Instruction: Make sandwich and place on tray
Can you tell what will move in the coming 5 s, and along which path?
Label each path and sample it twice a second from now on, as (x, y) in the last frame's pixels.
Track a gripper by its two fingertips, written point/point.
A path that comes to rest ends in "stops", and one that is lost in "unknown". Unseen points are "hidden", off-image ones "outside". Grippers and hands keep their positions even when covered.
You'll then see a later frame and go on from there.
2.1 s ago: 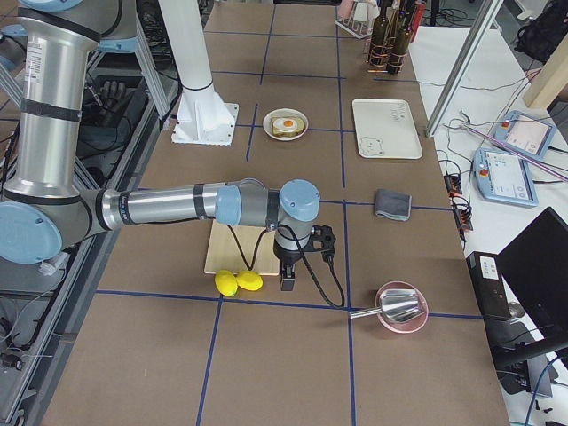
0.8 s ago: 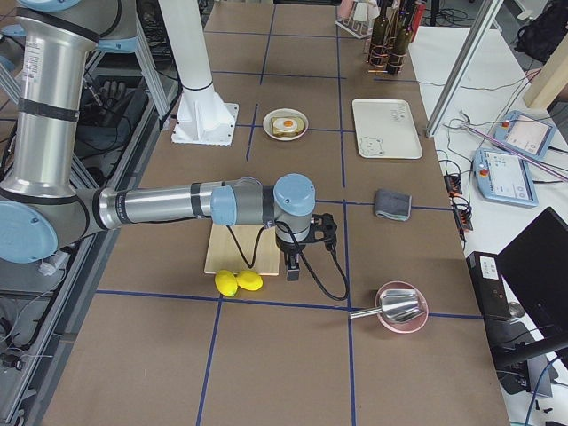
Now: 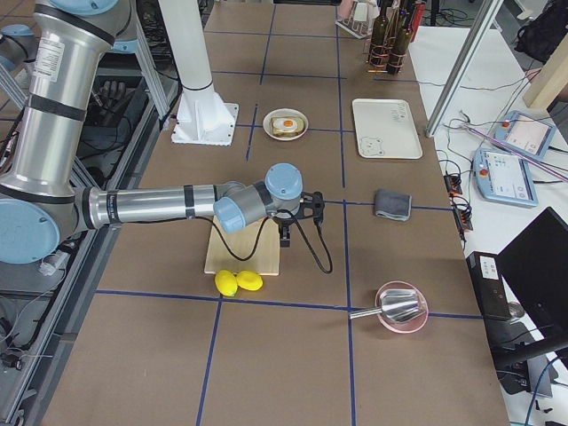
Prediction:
top bread slice: hidden hidden hidden (256, 211) (256, 211) (256, 210) (258, 194) (260, 177) (271, 152) (285, 125) (288, 121)
robot's right gripper: (284, 213)/(284, 240) (270, 202)/(268, 226) (259, 201)/(257, 224) (253, 202)/(250, 224) (251, 205)/(248, 224) (249, 215)/(249, 217) (249, 211)/(249, 213) (253, 185)/(253, 186) (270, 143)/(270, 145) (280, 118)/(280, 119) (287, 117)/(287, 118)

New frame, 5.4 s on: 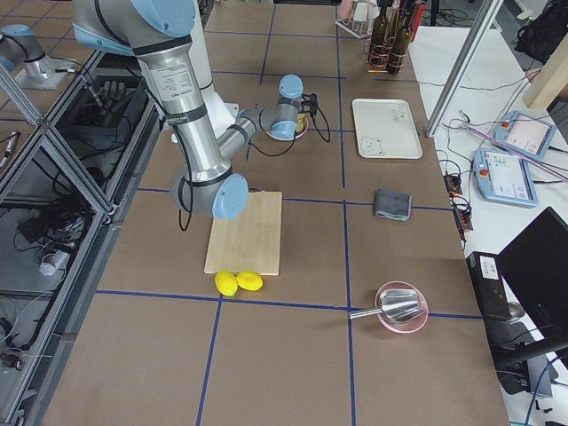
robot's left gripper: outside outside outside outside outside (316, 20)/(315, 21) (301, 60)/(304, 61) (290, 88)/(293, 93) (285, 100)/(287, 105) (281, 106)/(282, 111) (281, 109)/(282, 113)
robot's right gripper: (290, 119)/(290, 120) (288, 122)/(288, 123) (287, 122)/(287, 124) (289, 114)/(288, 130) (298, 119)/(296, 139) (309, 156)/(305, 178) (304, 186)/(302, 210) (302, 192)/(300, 217) stops

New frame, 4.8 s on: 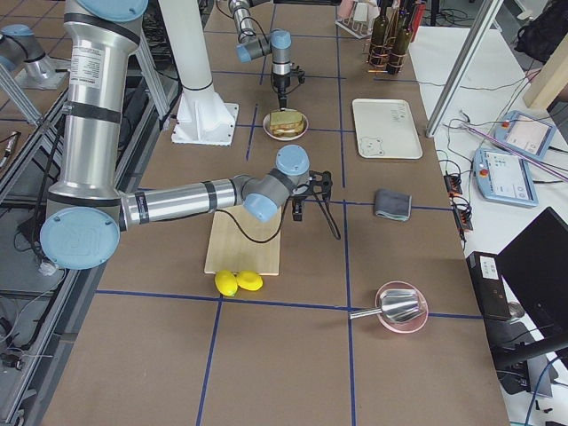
top bread slice: (286, 118) (285, 119) (285, 120) (288, 118) (325, 116) (362, 114) (375, 116) (386, 117) (385, 120) stops
white round plate: (286, 125) (285, 126) (285, 126) (287, 124) (325, 122) (363, 119) (376, 120) (387, 122) (387, 124) stops
bread slice with fried egg: (286, 126) (285, 127) (285, 128) (288, 126) (326, 123) (364, 121) (377, 122) (388, 123) (387, 125) stops
robot's left gripper: (281, 108)/(282, 112) (281, 110)/(281, 112) (281, 111)/(281, 111) (285, 109)/(285, 109) (308, 102)/(308, 102) (346, 106)/(347, 106) (366, 108)/(367, 108) (371, 109)/(372, 110) (370, 112)/(371, 112) (368, 113)/(370, 113) (358, 98)/(359, 99)

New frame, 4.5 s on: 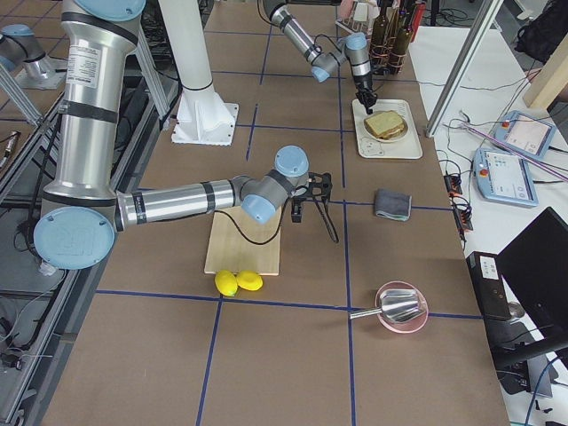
robot's left gripper: (368, 112)/(370, 113) (356, 96)/(358, 97) (335, 60)/(336, 61) (328, 16)/(324, 22) outside outside outside stops
robot's right gripper: (300, 192)/(298, 216) (301, 194)/(299, 218) (300, 205)/(296, 230) (290, 221)/(288, 247) (291, 246)/(292, 274) (289, 256)/(292, 286) (289, 258)/(291, 288) (287, 263)/(288, 293) stops

